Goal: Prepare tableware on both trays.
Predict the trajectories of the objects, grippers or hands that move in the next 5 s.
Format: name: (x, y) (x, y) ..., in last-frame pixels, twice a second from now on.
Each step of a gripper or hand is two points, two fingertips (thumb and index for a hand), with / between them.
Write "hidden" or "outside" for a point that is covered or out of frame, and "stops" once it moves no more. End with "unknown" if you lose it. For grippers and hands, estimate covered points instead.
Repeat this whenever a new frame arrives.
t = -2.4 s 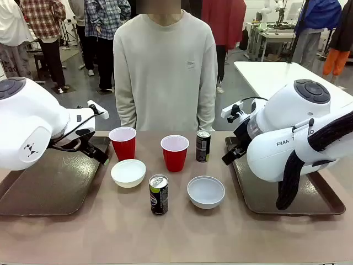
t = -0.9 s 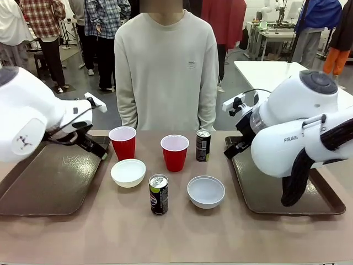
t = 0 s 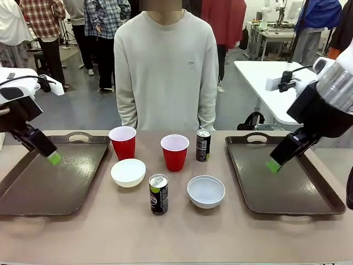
black soda can: (159, 194) (159, 194) (159, 194) (159, 194) (159, 194) (159, 194) (159, 194) (159, 194) (159, 194) (157, 155) (155, 115)
hand on the left: outside outside outside outside outside outside outside outside (157, 131)/(151, 140) (151, 113)/(154, 122) (145, 95)/(157, 105)
robot's left gripper: (58, 161)/(39, 149) (40, 123)/(32, 133) (13, 115)/(20, 135) (36, 113)/(33, 131) (30, 118)/(24, 135) stops
robot's right gripper: (294, 152)/(271, 165) (342, 132)/(332, 124) outside outside outside outside outside outside outside/(344, 108) (283, 119)/(259, 128) (247, 139)/(224, 148)

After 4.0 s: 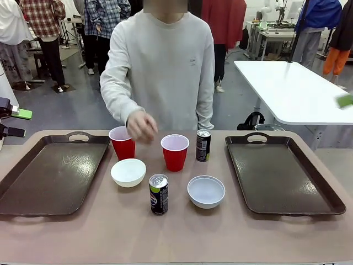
black soda can: (159, 194) (157, 155) (155, 115) (153, 66) (153, 41) (111, 95) (57, 152) (57, 156) stops
light grey bowl: (206, 192) (206, 192) (206, 192) (206, 192) (206, 192) (206, 192) (206, 192) (206, 192) (213, 189) (240, 175) (267, 160)
hand on the left: (157, 131)/(151, 140) (151, 113)/(154, 122) (145, 95)/(157, 105) (140, 63)/(161, 68) (143, 34)/(164, 39) (105, 83)/(113, 95) (65, 142)/(47, 149) (67, 130)/(54, 134) outside outside outside
robot's right gripper: outside/(344, 108) (283, 119)/(259, 128) (247, 139)/(224, 148) (247, 147)/(224, 155) (232, 167)/(208, 171) (230, 174)/(206, 178) (220, 188)/(217, 188) (221, 190)/(219, 190) (220, 186)/(220, 186) (236, 151)/(235, 151) (252, 152)/(251, 152)

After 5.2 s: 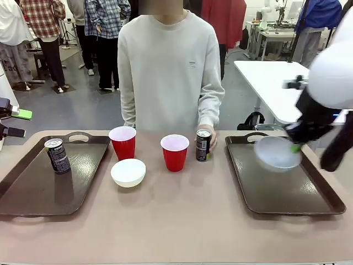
black soda can: (203, 146) (214, 147) (225, 148) (235, 149) (246, 150) (257, 151) (268, 152) (276, 153) stops
light grey bowl: (277, 154) (281, 158) (285, 162) (289, 166) (293, 171) (296, 175) (300, 179) (299, 181) (279, 174) (266, 172) (264, 177)
hand on the left: outside outside outside outside outside outside outside outside outside (139, 124)/(133, 129) (138, 126)/(127, 133)
robot's right gripper: (291, 150)/(291, 150) (321, 152)/(321, 152) (300, 161)/(300, 161) (320, 166)/(319, 166) (320, 166)/(319, 166) (320, 166)/(319, 166) (310, 166)/(310, 166) (324, 175)/(324, 175) (302, 169)/(301, 169) (277, 170)/(276, 170) (281, 180)/(271, 182)

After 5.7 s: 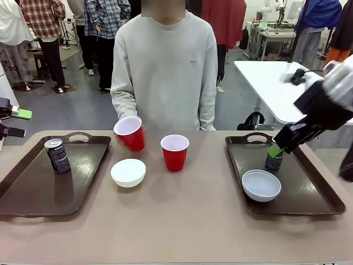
red plastic cup: (130, 133) (151, 82) (168, 41) (156, 71) (82, 131) (80, 141) (79, 144) hidden hidden hidden (79, 144)
hand on the left: (136, 128)/(119, 140) (145, 81)/(155, 90) (152, 43)/(184, 50) (141, 76)/(164, 81) (97, 126)/(71, 138) (94, 131)/(69, 129) outside outside outside outside outside
robot's left gripper: (32, 117)/(26, 134) (32, 117)/(26, 134) (32, 117)/(26, 134) (32, 117)/(26, 134) (32, 117)/(26, 134) (49, 117)/(38, 130) (78, 135)/(58, 138) (113, 169)/(89, 166) (122, 173)/(98, 171) (125, 178)/(107, 175) (124, 174)/(119, 173)
robot's right gripper: (291, 148)/(269, 154) (307, 122)/(309, 115) (315, 158)/(313, 134) (307, 181)/(302, 157) (311, 178)/(306, 153) stops

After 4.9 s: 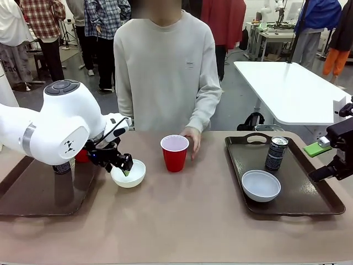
red plastic cup: (175, 152) (164, 135) (153, 102) (154, 77) (188, 104) (235, 135) (249, 143) stops
white bowl: (128, 173) (132, 176) (129, 183) (114, 187) (105, 180) (89, 170) (66, 164) (56, 166) (61, 172) (64, 176) (64, 177)
hand on the right: (176, 139)/(192, 159) (168, 124)/(175, 147) (164, 96)/(155, 117) (168, 78)/(146, 94) (188, 103)/(189, 114) (222, 134)/(250, 136) (236, 136)/(258, 134) (237, 128)/(252, 127) outside outside outside
robot's left gripper: (125, 175)/(118, 174) (125, 175)/(118, 173) (122, 174)/(121, 174) (98, 177)/(97, 177) (92, 173)/(91, 173) (84, 167)/(83, 167) (46, 152)/(46, 152) (39, 160)/(38, 160) (50, 166)/(49, 166) (59, 174)/(40, 171) (60, 164)/(39, 159)

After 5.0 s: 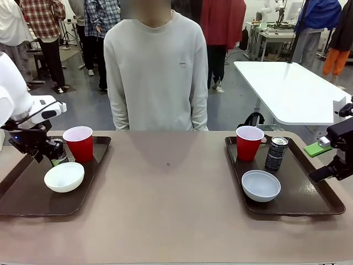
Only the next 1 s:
robot's left gripper: (60, 164)/(39, 159) (73, 155)/(53, 153) (37, 137)/(43, 154)

